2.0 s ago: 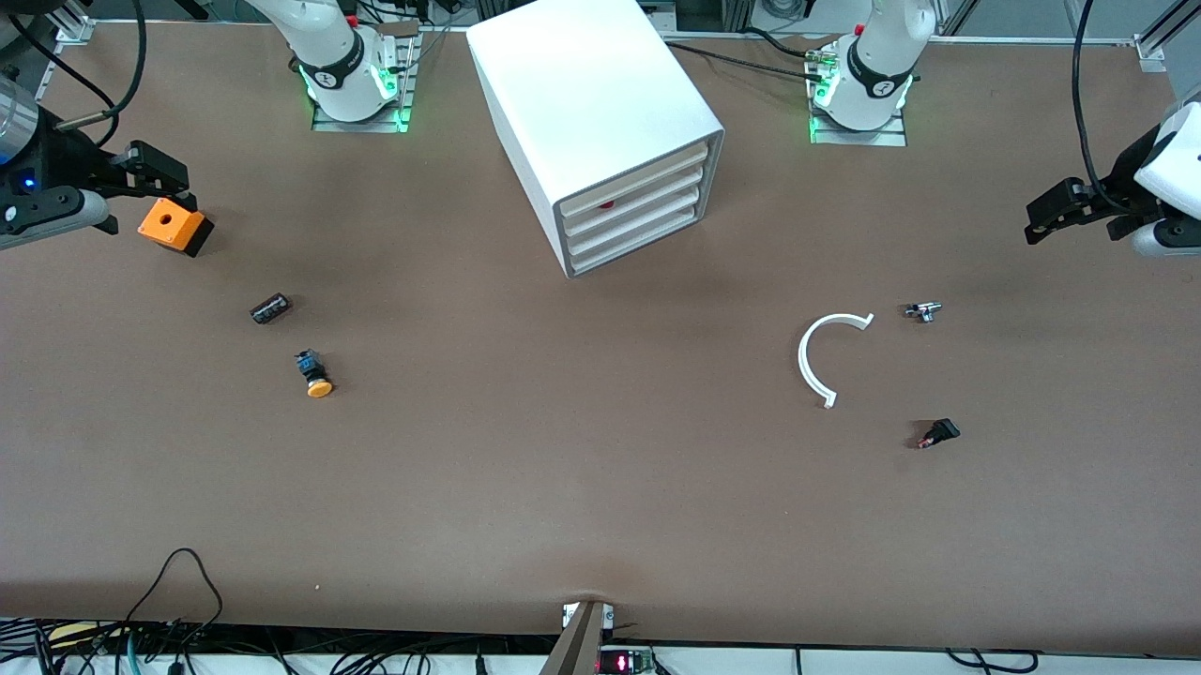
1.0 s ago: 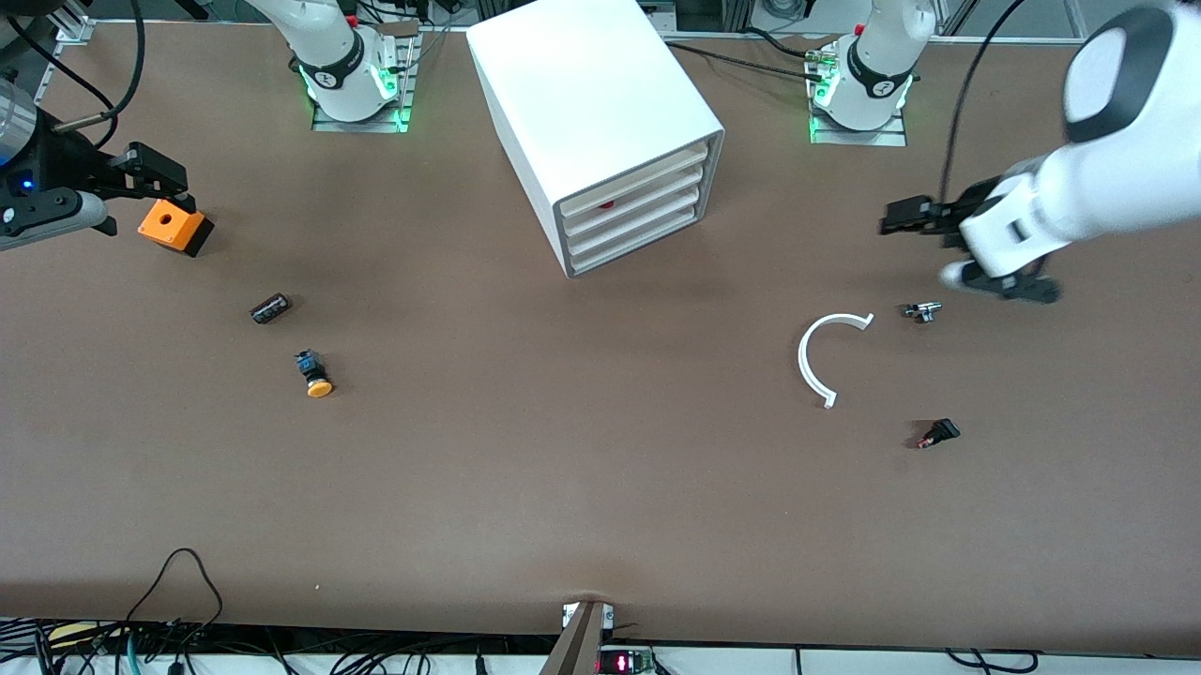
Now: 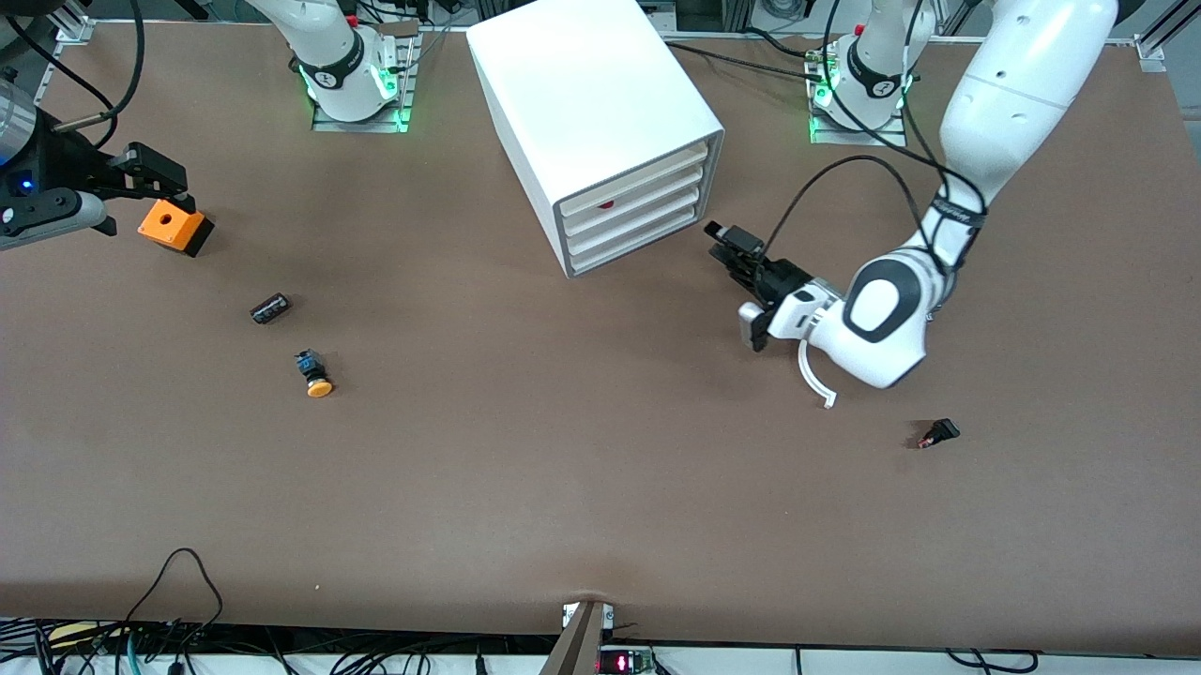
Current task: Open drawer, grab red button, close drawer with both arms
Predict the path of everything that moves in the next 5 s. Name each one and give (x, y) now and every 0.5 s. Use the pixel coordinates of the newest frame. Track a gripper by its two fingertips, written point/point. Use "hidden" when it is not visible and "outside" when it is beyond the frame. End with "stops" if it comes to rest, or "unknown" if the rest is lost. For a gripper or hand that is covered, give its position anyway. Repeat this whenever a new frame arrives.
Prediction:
red push button: (612, 191) (612, 191) (612, 191) (612, 191) (616, 201) (626, 228) (634, 244) (643, 249) (646, 249) (646, 249) hidden
white drawer: (617, 159) (617, 159) (617, 159) (617, 159) (621, 170) (630, 198) (638, 213) (646, 218) stops
robot's left gripper: (708, 227)/(712, 248) (651, 199)/(652, 213) (637, 191)/(637, 204) (636, 194)/(636, 198) (639, 203)/(639, 207) (655, 245)/(655, 249) (659, 257)/(660, 261) (668, 272)/(676, 273) (760, 295)/(791, 302) (867, 306)/(919, 322) (936, 328)/(1007, 344)
robot's right gripper: (116, 227)/(189, 208) (116, 227)/(189, 208) (116, 227)/(189, 209) (116, 227)/(189, 209) (116, 228)/(189, 209) (125, 238)/(196, 219) (200, 269)/(268, 245) (319, 304)/(386, 286) (439, 299)/(505, 289) (575, 277)/(636, 277) (625, 266)/(680, 270)

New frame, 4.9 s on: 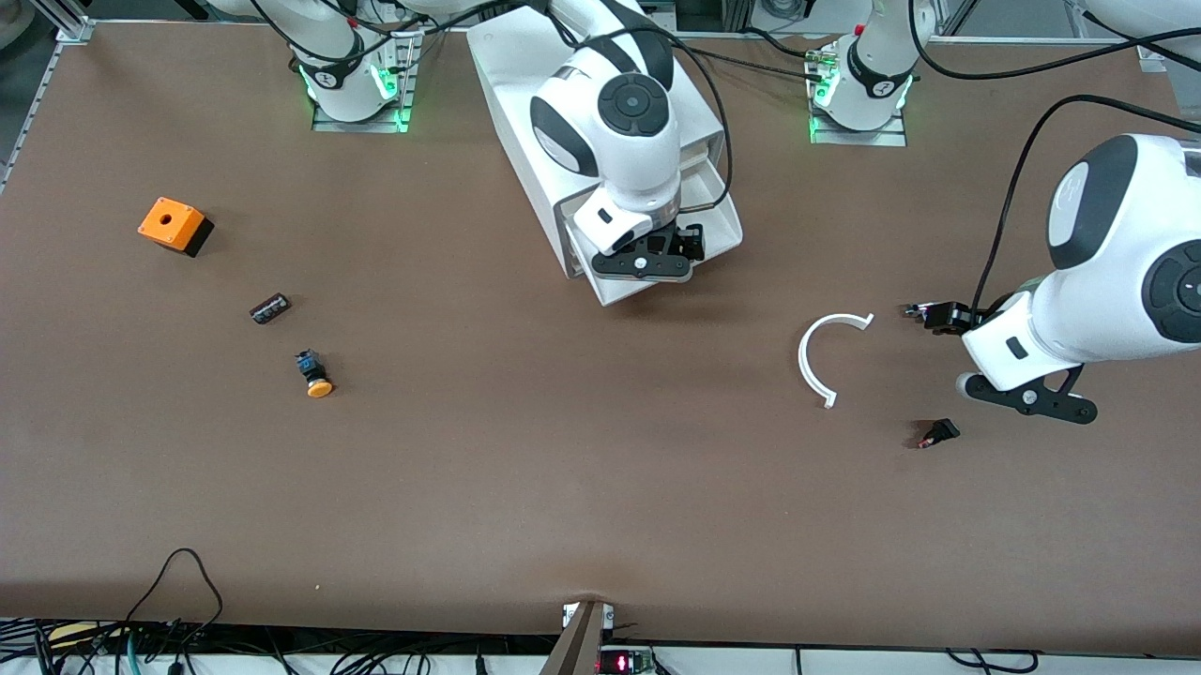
red push button: hidden hidden hidden (655, 251) hidden hidden hidden (276, 321) (265, 327) (250, 336) (236, 343)
white drawer: (647, 219) (647, 219) (647, 219) (647, 219) (647, 219) (645, 215) (642, 209) (639, 204) (632, 190) (624, 174) (617, 159)
robot's left gripper: (937, 327)/(1008, 342) (922, 321)/(992, 337) (929, 322)/(1000, 337) (925, 322)/(996, 331) (857, 350)/(920, 339) (751, 351)/(803, 331) (692, 326)/(739, 305) (646, 286)/(691, 265) (623, 254)/(669, 234) (607, 229)/(652, 209) (603, 230)/(648, 211)
robot's right gripper: (623, 266)/(679, 270) (635, 261)/(682, 266) (630, 257)/(671, 262) (641, 256)/(664, 258) (592, 274)/(618, 275) (425, 296)/(454, 291) (326, 306)/(352, 299) (295, 314)/(318, 306) (206, 343)/(227, 332) (218, 348)/(238, 337) (176, 362)/(226, 337)

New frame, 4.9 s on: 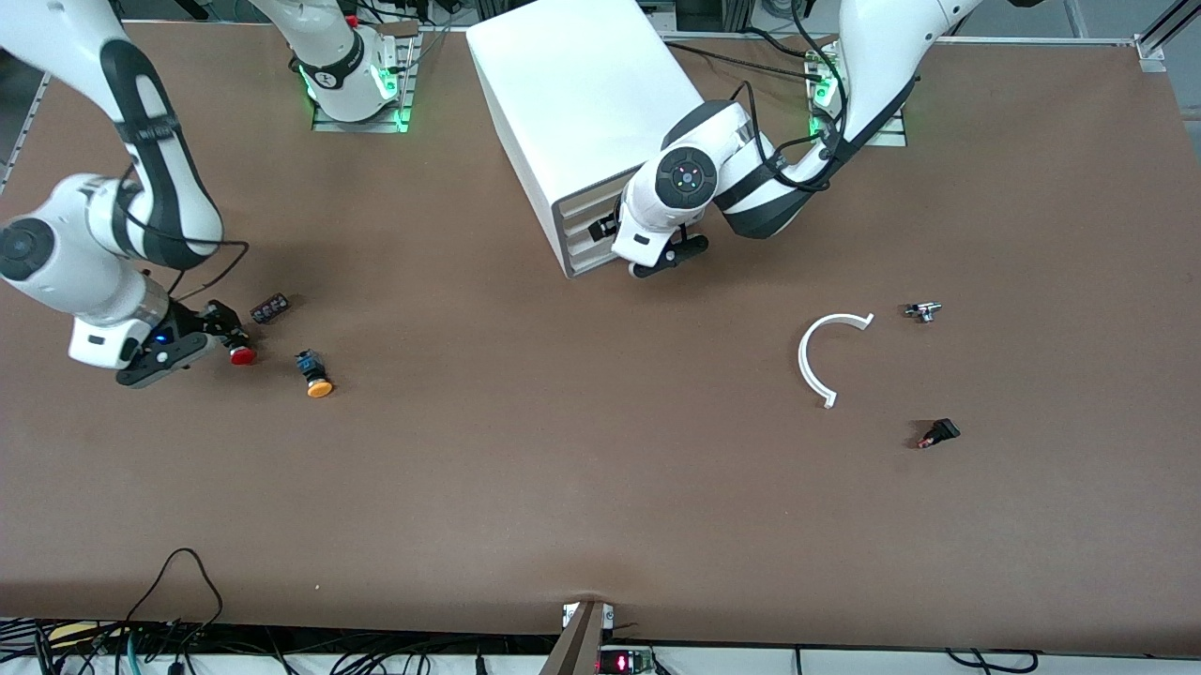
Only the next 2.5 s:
robot's left gripper: (604, 230)/(649, 210) (618, 262)/(665, 242) (672, 295)/(724, 280) (784, 319)/(842, 311) (899, 296)/(962, 292) (981, 251)/(1049, 245)
robot's right gripper: (185, 361)/(229, 339) (151, 323)/(212, 296) (129, 249)/(202, 221) (131, 261)/(205, 231) stops

